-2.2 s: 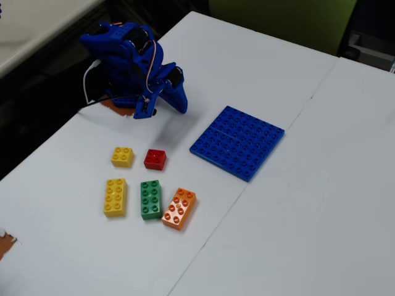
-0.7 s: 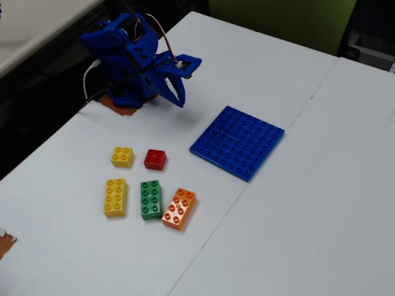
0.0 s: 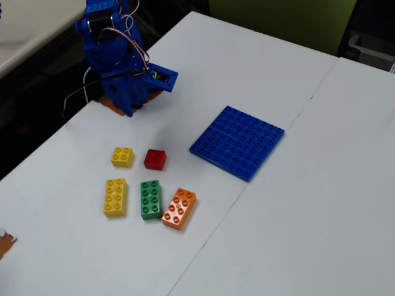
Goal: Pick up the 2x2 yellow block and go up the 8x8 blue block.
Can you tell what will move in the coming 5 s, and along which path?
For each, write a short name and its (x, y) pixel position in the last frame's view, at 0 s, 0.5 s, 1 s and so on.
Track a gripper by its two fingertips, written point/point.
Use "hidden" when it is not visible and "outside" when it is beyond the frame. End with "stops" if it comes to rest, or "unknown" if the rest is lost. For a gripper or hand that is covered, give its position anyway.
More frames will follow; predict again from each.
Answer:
small yellow 2x2 block: (122, 157) (122, 157) (122, 159) (122, 160) (126, 143) (147, 103) (182, 49) (212, 69) (236, 99) (241, 98) (241, 99)
blue robot gripper: (131, 117)/(133, 113) (114, 149)/(121, 131) (115, 158)/(121, 141) (116, 168)/(121, 150) (119, 152)/(126, 135) (140, 111)/(149, 96) (173, 60)/(188, 40) (202, 79)/(217, 60) (226, 108)/(238, 91) (231, 107)/(241, 90) (231, 108)/(241, 90)

